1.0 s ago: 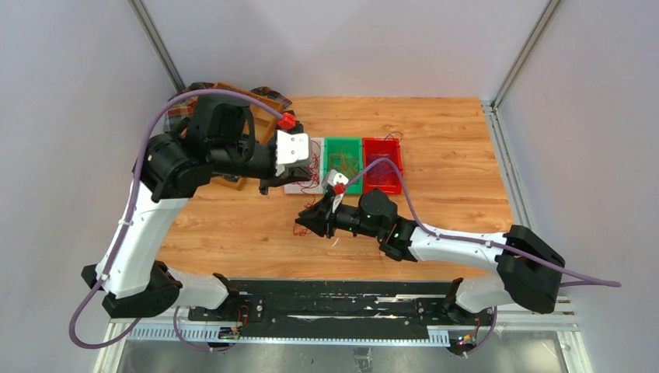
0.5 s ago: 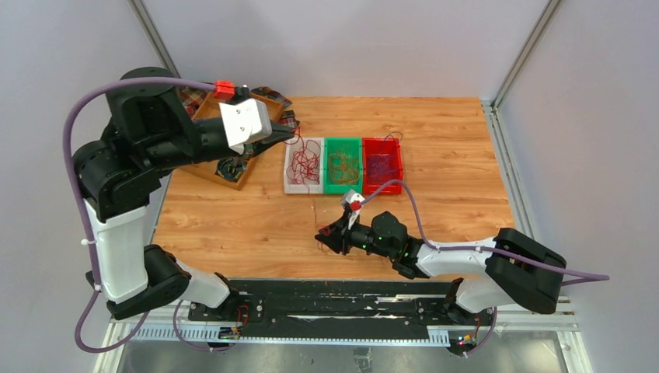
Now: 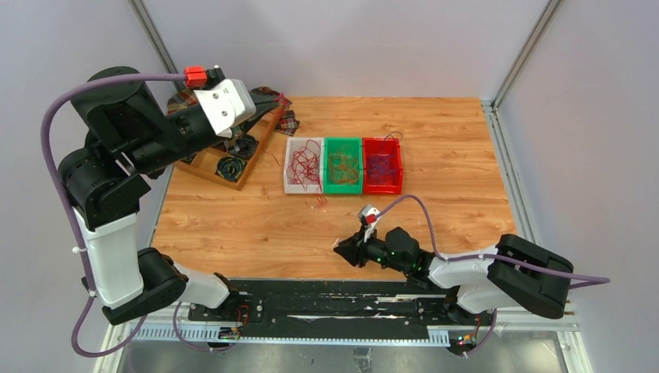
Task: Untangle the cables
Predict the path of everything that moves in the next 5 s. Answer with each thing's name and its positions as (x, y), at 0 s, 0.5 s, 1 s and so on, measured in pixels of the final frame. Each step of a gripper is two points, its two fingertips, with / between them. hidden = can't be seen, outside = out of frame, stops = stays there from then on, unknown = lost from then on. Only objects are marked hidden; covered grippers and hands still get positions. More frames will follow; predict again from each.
thin red cable: (300, 159) (273, 137) (286, 125) (286, 147) (282, 158) (294, 163) (298, 148) (302, 156) (302, 158) (305, 163) (305, 166)
robot's left gripper: (280, 101)/(280, 101) (267, 79)/(267, 79) (274, 84)/(274, 84) (279, 91)/(279, 91) (275, 94)/(275, 94) (274, 84)/(274, 84) (287, 86)/(287, 86) (290, 84)/(290, 84) (297, 95)/(297, 95) (300, 141)/(300, 141) (305, 163)/(305, 164)
robot's right gripper: (334, 248)/(337, 244) (347, 246)/(351, 243) (336, 225)/(349, 213) (295, 193)/(312, 175) (282, 198)/(294, 184) (301, 206)/(319, 190) (337, 185)/(361, 178) (354, 188)/(378, 182) (362, 192)/(386, 186) (371, 193)/(395, 188) (377, 196)/(401, 191)

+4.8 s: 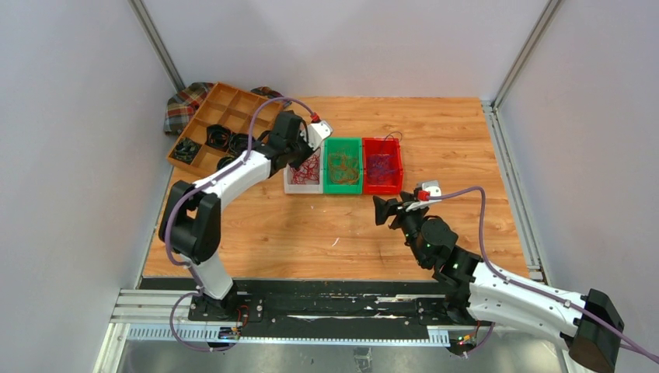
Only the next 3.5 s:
robot's left gripper: (303, 157)/(303, 157) (298, 148)/(315, 168) (256, 116)/(281, 135) (243, 199)/(267, 207) (241, 178)/(266, 185) (233, 183)/(260, 188) (231, 177)/(259, 181) (231, 177)/(259, 181)
robot's right gripper: (375, 195)/(400, 190) (381, 198)/(407, 193) (406, 185)/(435, 186) (465, 193)/(490, 207) (461, 196)/(485, 207) (441, 192)/(467, 195) stops

